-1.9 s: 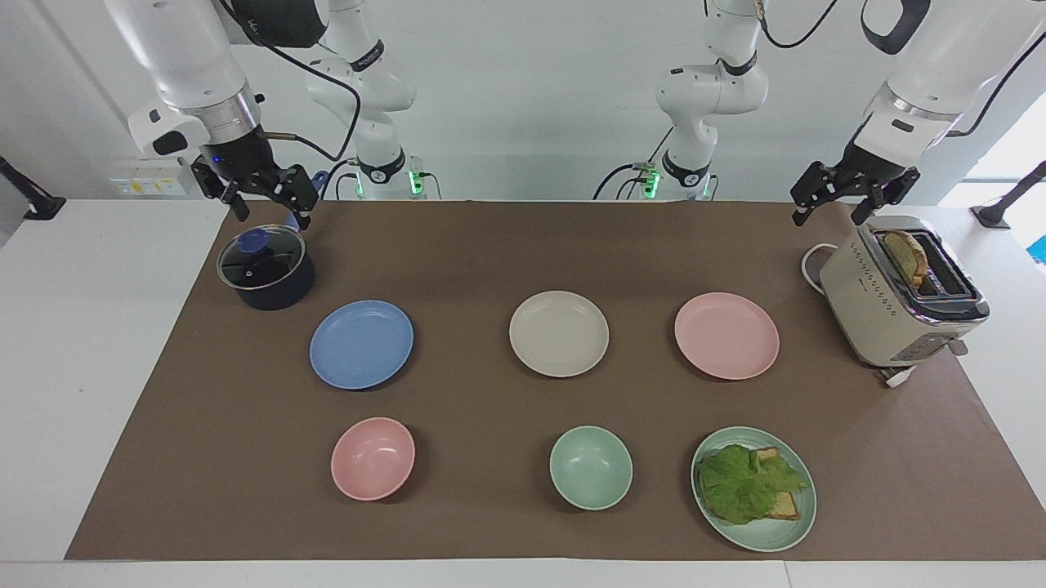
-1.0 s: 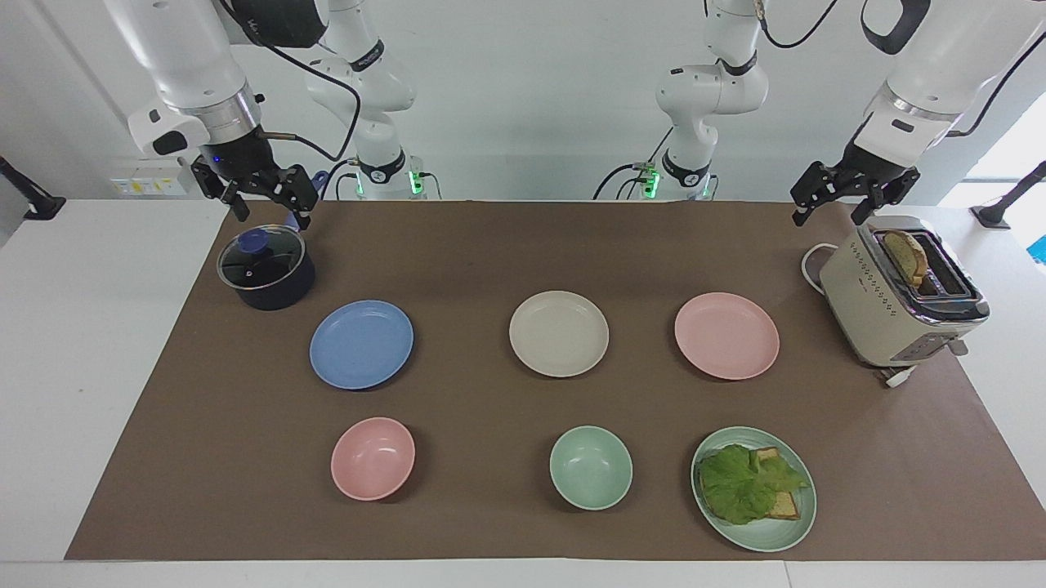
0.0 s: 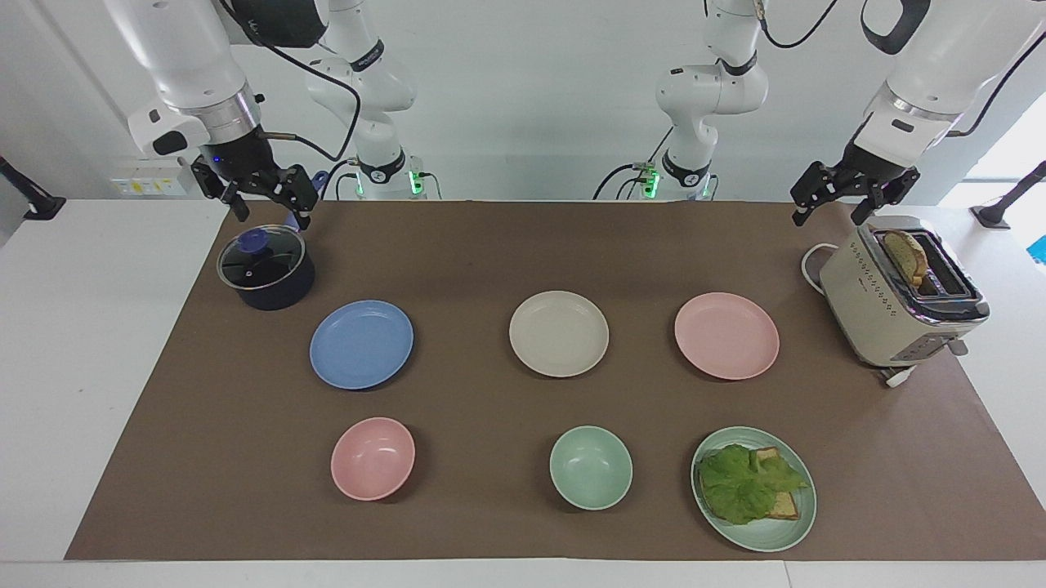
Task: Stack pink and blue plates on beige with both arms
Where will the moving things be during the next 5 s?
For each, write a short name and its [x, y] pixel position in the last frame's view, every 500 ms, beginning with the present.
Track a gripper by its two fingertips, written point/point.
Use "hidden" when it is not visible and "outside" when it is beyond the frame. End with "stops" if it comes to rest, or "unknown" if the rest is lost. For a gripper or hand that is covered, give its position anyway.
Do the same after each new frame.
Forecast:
robot's left gripper: [802, 220]/[856, 219] [802, 220]/[856, 219] [802, 220]/[856, 219] [806, 220]/[860, 218] [810, 220]/[863, 218] [827, 220]/[879, 216] [829, 220]/[881, 216] [833, 221]/[885, 215] [838, 220]/[889, 215] [834, 223]/[884, 217] [821, 265]/[866, 257]

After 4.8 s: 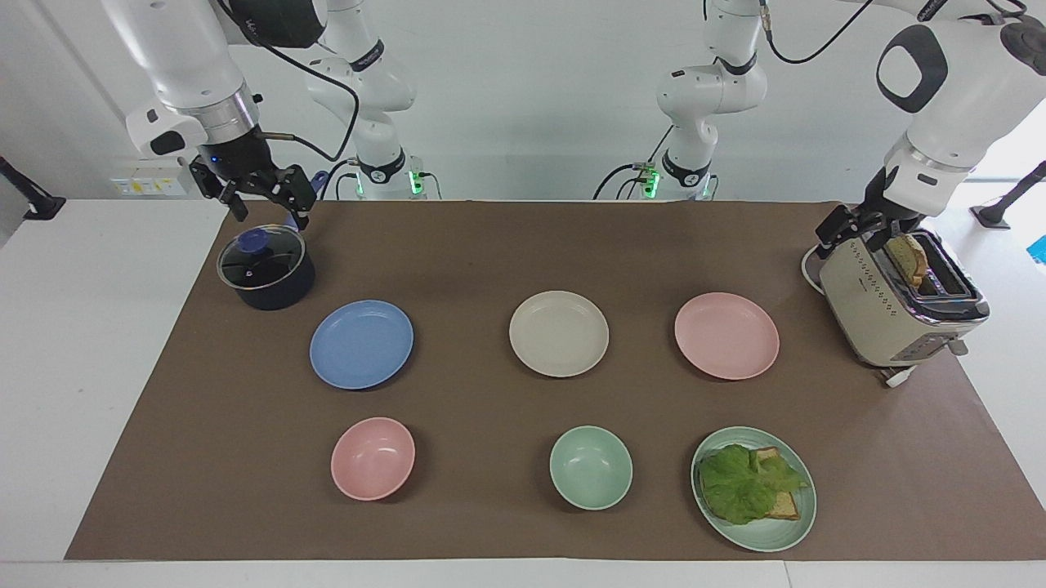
pink plate: [726, 335] [726, 335] [726, 335] [726, 335] [726, 335] [727, 335] [728, 334] [721, 327] [667, 320] [598, 309] [576, 305]
robot's left gripper: [825, 252]/[872, 245] [794, 296]/[837, 289] [773, 320]/[813, 313] [766, 326]/[804, 319] [757, 326]/[789, 320] [771, 325]/[772, 325] [773, 323]/[775, 323] [776, 314]/[777, 314] [714, 307]/[715, 307] [645, 297]/[646, 297] [617, 295]/[618, 295]

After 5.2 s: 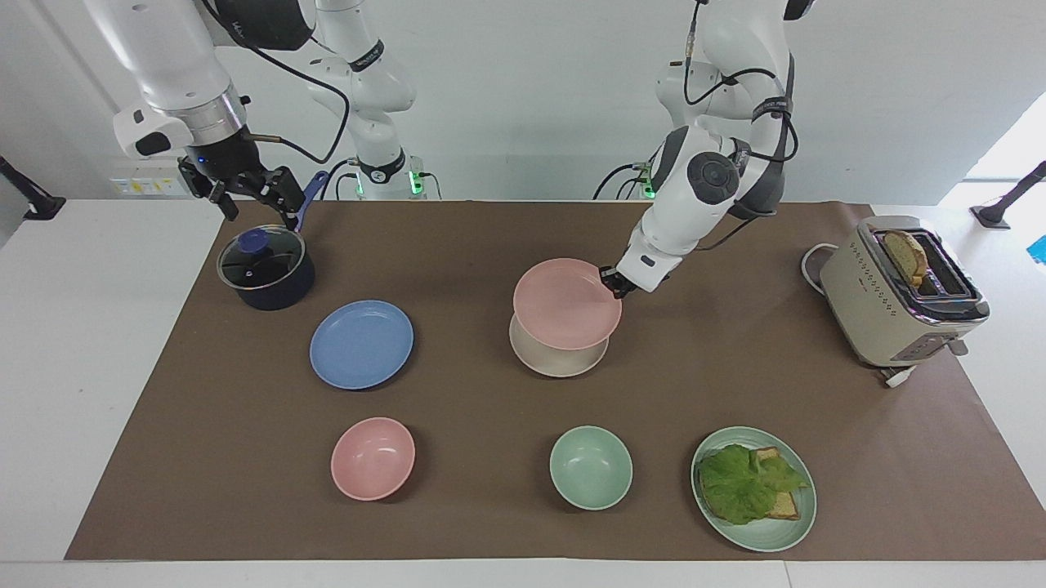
pink plate: [567, 304] [564, 314] [557, 314] [557, 316] [556, 323] stops
robot's left gripper: [616, 300]/[617, 300] [612, 304]/[613, 304] [605, 305]/[606, 305] [604, 308]/[605, 308] [599, 312]/[605, 312] [587, 312]/[625, 310] [666, 297]/[711, 294] [776, 240]/[826, 236] [805, 212]/[858, 209] stops
robot's right gripper: [235, 216]/[291, 225] [235, 216]/[291, 225] [234, 216]/[289, 225] [234, 216]/[290, 225] [234, 216]/[289, 225] [233, 216]/[289, 225] [223, 225]/[279, 234] [242, 274]/[294, 280] [271, 335]/[317, 338] [291, 344]/[334, 347] [299, 345]/[333, 347]

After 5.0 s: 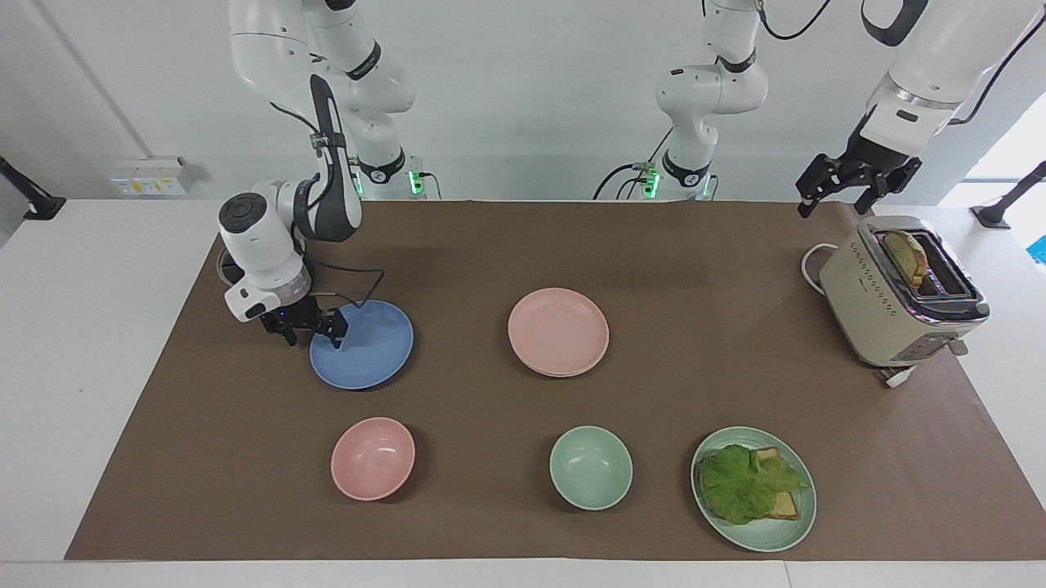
blue plate: [361, 345] [361, 346] [364, 346] [385, 343] [449, 329] [536, 314] [556, 315] [557, 318] [557, 327] stops
robot's right gripper: [298, 345]/[334, 347] [313, 348]/[319, 348] [320, 344]/[324, 344] [361, 332]/[364, 332] [435, 325]/[438, 325] [493, 320]/[496, 319] [508, 322]/[511, 321] [509, 325]/[512, 324] [499, 329]/[524, 323] [436, 328]/[481, 323] [317, 280]/[365, 284]

